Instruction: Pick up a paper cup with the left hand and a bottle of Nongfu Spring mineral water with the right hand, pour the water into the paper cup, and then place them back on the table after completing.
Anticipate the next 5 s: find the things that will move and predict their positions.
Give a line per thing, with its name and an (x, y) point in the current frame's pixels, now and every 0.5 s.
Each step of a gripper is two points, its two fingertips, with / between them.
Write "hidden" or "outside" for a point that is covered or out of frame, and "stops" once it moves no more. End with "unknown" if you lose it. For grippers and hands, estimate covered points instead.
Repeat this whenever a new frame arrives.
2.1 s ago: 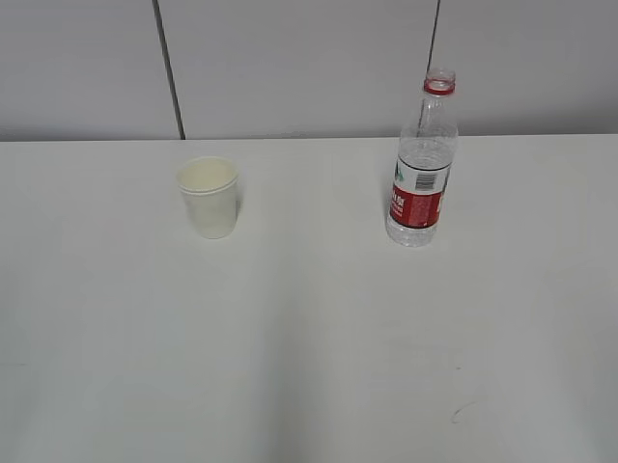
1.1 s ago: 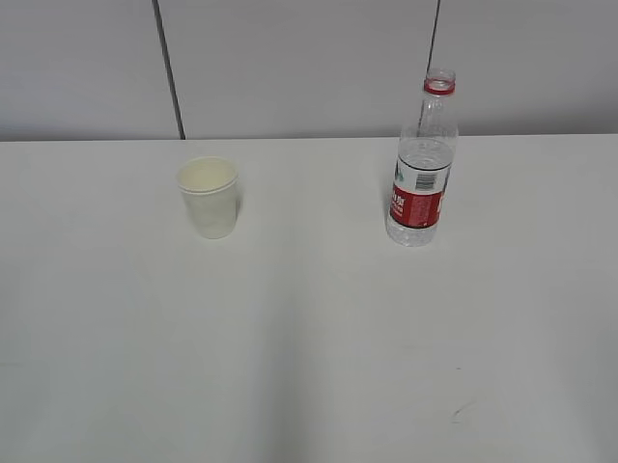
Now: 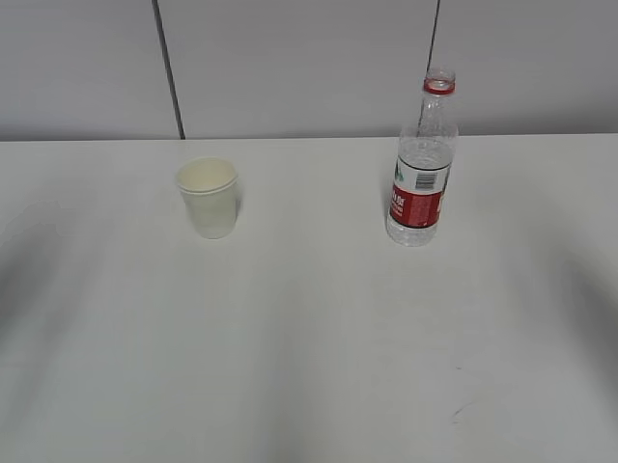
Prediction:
robot's left gripper: outside outside/(8, 144) (54, 171)/(75, 178) (82, 201)/(120, 214) (153, 211)/(196, 225) (196, 196)/(234, 207) (205, 187)/(240, 197) (211, 188)/(234, 195) stops
robot's right gripper: outside (598, 130)/outside (576, 153)/outside (582, 129)/outside (582, 129)/outside (582, 128)/outside (582, 128)/outside (565, 148)/outside (490, 182)/(540, 169) (447, 187)/(493, 174) (427, 177)/(469, 168)

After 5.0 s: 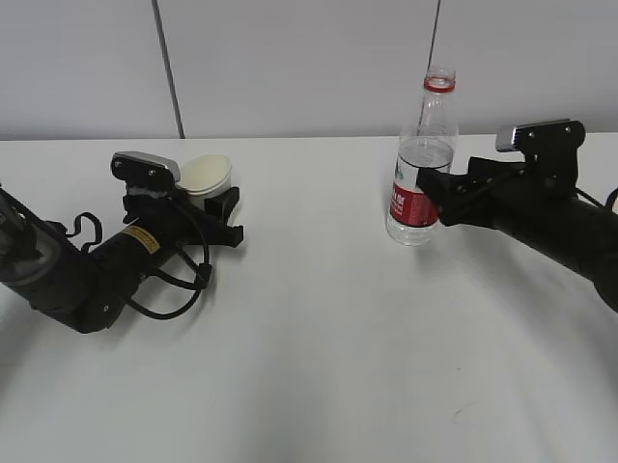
white paper cup: (208, 194) (208, 194) (208, 194) (208, 194) (208, 194) (215, 197) (255, 213) (293, 232) (294, 229) (300, 230) (309, 229)
clear water bottle with red label: (423, 163) (418, 159) (412, 153) (407, 147) (405, 143) (406, 142) (402, 140) (401, 138) (397, 137) (395, 140) (394, 147)
robot's left gripper: (211, 188)/(234, 195) (211, 188)/(234, 195) (211, 188)/(234, 195) (212, 188)/(234, 194) (212, 188)/(234, 194) (216, 189)/(238, 196) (260, 207)/(278, 218) (307, 229)/(324, 243) (302, 223)/(320, 235) (308, 227)/(325, 240) (320, 225)/(337, 240)
robot's right gripper: (425, 177)/(467, 168) (399, 175)/(437, 166) (388, 165)/(423, 157) (387, 179)/(425, 170) (382, 171)/(419, 162) (388, 168)/(413, 162) (390, 171)/(416, 159) (401, 163)/(424, 142) (400, 160)/(416, 132) (400, 159)/(413, 128) (402, 159)/(412, 127)

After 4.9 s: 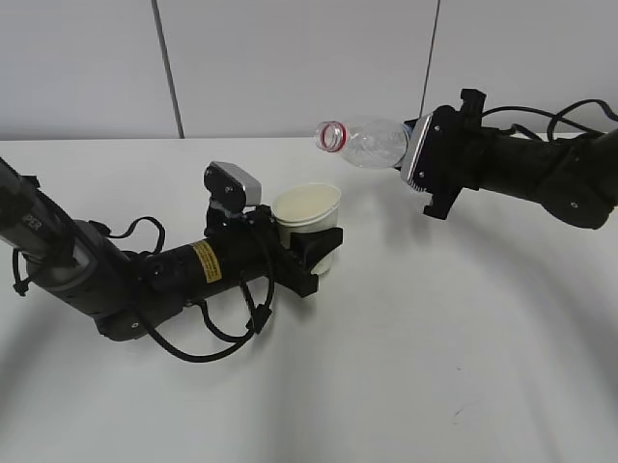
clear water bottle with red label: (394, 146) (394, 148) (394, 147) (394, 145) (395, 142) (395, 139) (395, 136) (395, 134) (396, 132) stops
robot's right gripper: (401, 160)/(411, 127) (405, 157)/(413, 124) (408, 156)/(413, 123) (410, 146)/(416, 112) (411, 145)/(415, 111) (412, 144)/(415, 110) (412, 138)/(416, 105) (412, 134)/(415, 101) stops

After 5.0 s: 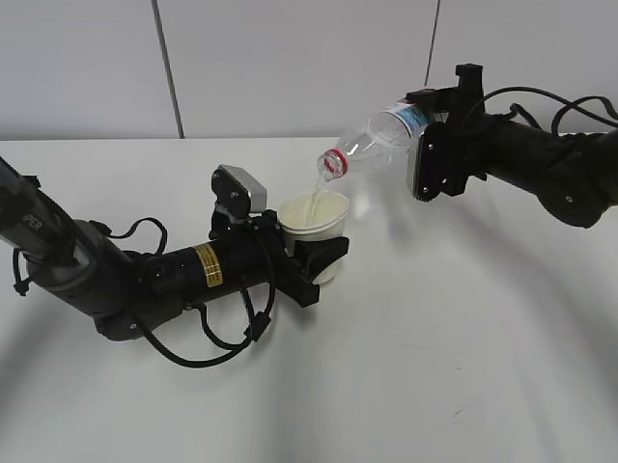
white paper cup: (314, 236) (314, 236) (314, 237) (314, 237) (312, 236) (310, 233) (307, 231) (301, 225) (287, 215) (256, 203) (230, 194)
clear water bottle with red label: (396, 129) (396, 127) (396, 127) (396, 127) (400, 119) (407, 108) (414, 96) (425, 110) (448, 111) (449, 121) (445, 130)
robot's left gripper: (324, 230)/(341, 245) (324, 231)/(341, 246) (324, 231)/(341, 246) (324, 231)/(341, 246) (324, 231)/(341, 246) (323, 230)/(339, 245) (316, 225)/(334, 238) (309, 219)/(327, 232) (295, 210)/(313, 221) (265, 199)/(284, 208) (235, 188)/(254, 197)
robot's right gripper: (414, 130)/(417, 97) (414, 129)/(418, 96) (414, 128)/(418, 95) (414, 128)/(418, 95) (418, 125)/(424, 92) (415, 124)/(429, 91) (410, 119)/(435, 96) (412, 143)/(440, 132) (428, 141)/(457, 138) (429, 152)/(457, 149) (427, 156)/(455, 154)

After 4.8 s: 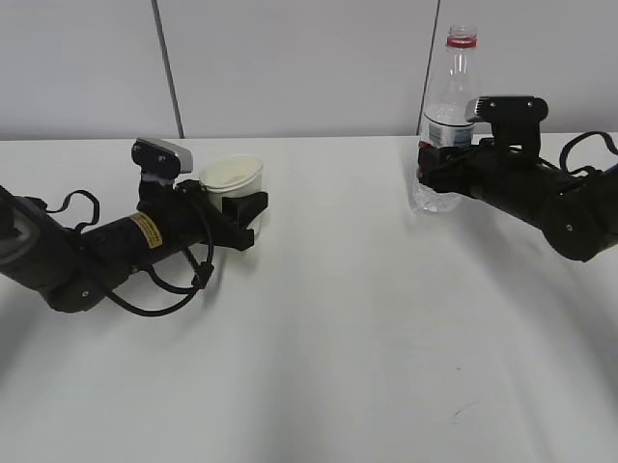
white paper cup: (235, 196) (219, 190) (209, 189) (191, 187) (173, 185) (174, 186) (175, 186) (175, 186) (172, 187) stops
clear water bottle with red label: (447, 126) (442, 138) stops
robot's left gripper: (244, 191)/(263, 200) (228, 186)/(248, 195) (216, 182)/(236, 190) (187, 180)/(209, 186) (178, 181)/(200, 186) (181, 181)/(203, 186) (181, 167)/(204, 173) (182, 180)/(204, 186) (181, 180)/(205, 186) (170, 176)/(207, 185) (170, 179)/(207, 187)
robot's right gripper: (428, 153)/(456, 151) (422, 166)/(448, 165) stops

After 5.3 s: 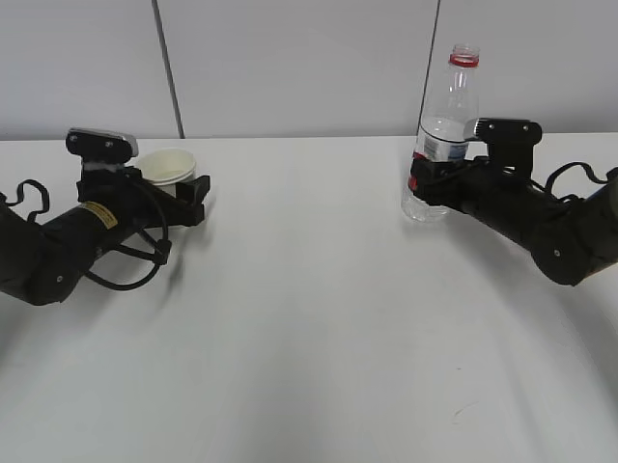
clear water bottle with red label: (442, 140) (442, 140) (434, 143) (427, 146) stops
robot's left gripper: (164, 173)/(202, 181) (145, 185)/(186, 192) (130, 175)/(173, 183) (126, 160)/(170, 168) (125, 154)/(169, 162) (111, 167)/(157, 177) (64, 190)/(115, 197) (5, 284)/(62, 283) outside/(14, 324) outside/(3, 331) outside
robot's right gripper: (421, 165)/(447, 165) (421, 165)/(447, 165) (409, 171)/(439, 166) (403, 167)/(443, 159) (409, 182)/(449, 174) (435, 178)/(478, 169) (503, 190)/(555, 186) (581, 260)/outside (603, 313)/outside (603, 314)/outside outside

